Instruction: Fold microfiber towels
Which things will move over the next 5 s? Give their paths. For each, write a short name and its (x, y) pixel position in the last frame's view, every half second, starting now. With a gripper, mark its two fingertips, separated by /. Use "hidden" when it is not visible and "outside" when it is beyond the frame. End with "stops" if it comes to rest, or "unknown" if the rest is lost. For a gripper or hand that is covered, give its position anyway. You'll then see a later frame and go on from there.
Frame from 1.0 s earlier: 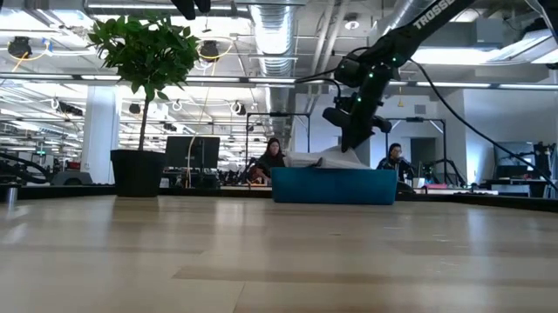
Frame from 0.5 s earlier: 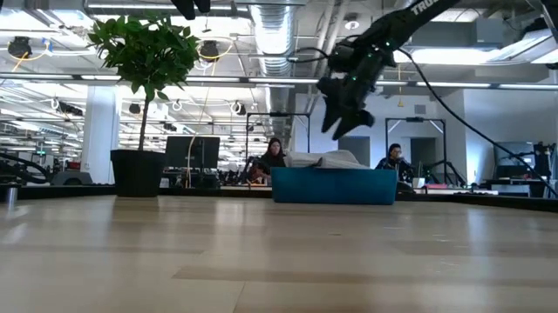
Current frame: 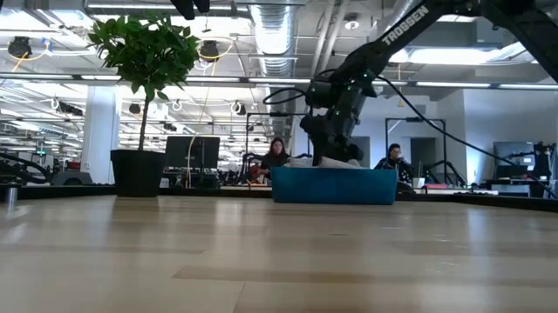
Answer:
robot's left gripper: (190, 21)/(203, 15) (188, 21)/(197, 15) (214, 29)/(214, 29) (194, 15)/(194, 15) (166, 15)/(166, 15) (143, 36)/(143, 36) (138, 46)/(138, 46) (150, 70)/(150, 70) stops
robot's right gripper: (313, 174)/(323, 180) (320, 84)/(327, 93) outside outside outside outside outside (457, 20)/(456, 22) (453, 44)/(451, 47) (453, 62)/(450, 66) (453, 62)/(450, 66)

